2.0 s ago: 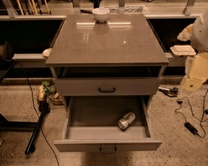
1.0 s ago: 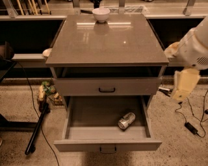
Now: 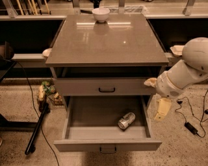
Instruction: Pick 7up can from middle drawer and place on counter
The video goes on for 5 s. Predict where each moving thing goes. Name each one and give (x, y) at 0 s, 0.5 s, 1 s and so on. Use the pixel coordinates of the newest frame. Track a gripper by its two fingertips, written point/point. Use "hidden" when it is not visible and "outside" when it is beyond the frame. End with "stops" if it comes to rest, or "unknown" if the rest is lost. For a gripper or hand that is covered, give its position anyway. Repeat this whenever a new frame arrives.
silver 7up can: (126, 121) (126, 121) (126, 121) (126, 121) (126, 121) (126, 121) (126, 121) (127, 122) (127, 124) (131, 124) (137, 120)
gripper with yellow fingers: (145, 83)/(156, 120) (139, 90)/(149, 126) (133, 96)/(143, 129) (129, 101)/(139, 131) (126, 104)/(136, 132) (124, 106)/(133, 133) (123, 106)/(132, 132) (126, 112)/(132, 132) (129, 117)/(131, 131) (132, 117)/(134, 131) (138, 114)/(141, 128)

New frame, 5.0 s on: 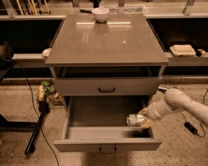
silver 7up can: (137, 120) (143, 114) (148, 109) (155, 96) (162, 83) (161, 69) (144, 50) (129, 40) (119, 36) (117, 38) (117, 38)
gripper with yellow fingers: (138, 114)/(141, 128) (143, 108)/(147, 122) (148, 103)/(152, 117) (155, 89)/(160, 105) (161, 76)/(167, 93) (160, 60)/(167, 78) (144, 40)/(150, 59) (132, 30)/(135, 50) (123, 28)/(124, 45) (121, 30)/(121, 47) (121, 31)/(120, 47)

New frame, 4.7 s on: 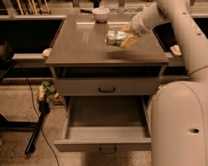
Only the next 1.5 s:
silver 7up can: (117, 38) (116, 38) (117, 41) (117, 43)

